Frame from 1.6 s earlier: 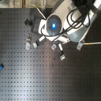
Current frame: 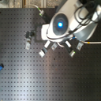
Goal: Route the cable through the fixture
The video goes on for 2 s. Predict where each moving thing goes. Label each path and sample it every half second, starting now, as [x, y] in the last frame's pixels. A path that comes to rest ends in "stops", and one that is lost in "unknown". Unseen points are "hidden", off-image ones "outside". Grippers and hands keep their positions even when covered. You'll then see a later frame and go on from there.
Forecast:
white cable: [59, 43] [59, 40] [60, 38] [60, 36] [60, 37]

